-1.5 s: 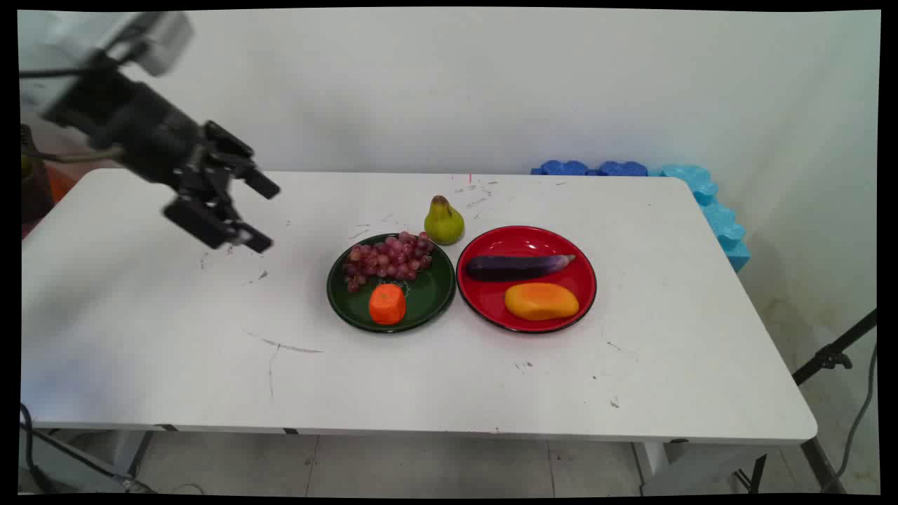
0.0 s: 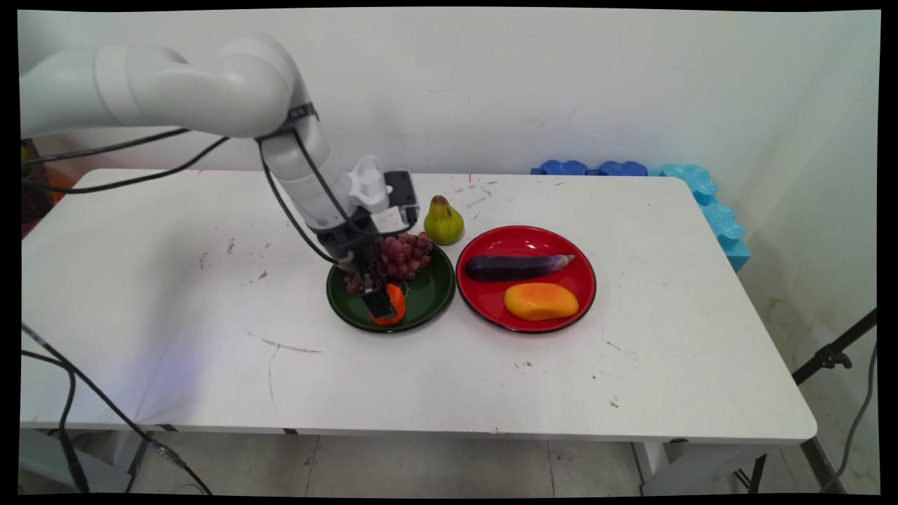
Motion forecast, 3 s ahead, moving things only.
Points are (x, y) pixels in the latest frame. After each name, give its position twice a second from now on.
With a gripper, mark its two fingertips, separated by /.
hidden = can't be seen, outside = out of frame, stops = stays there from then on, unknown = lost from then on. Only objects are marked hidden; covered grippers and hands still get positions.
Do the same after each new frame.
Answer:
orange carrot piece: (387, 303) (388, 304) (400, 288) (427, 271) (445, 299) (449, 336) (450, 351)
robot gripper: (386, 316)/(389, 282) (387, 315)/(388, 289) (400, 297)/(402, 274) (428, 281)/(430, 257) (448, 309)/(447, 284) (450, 348)/(450, 323) (450, 362)/(450, 338)

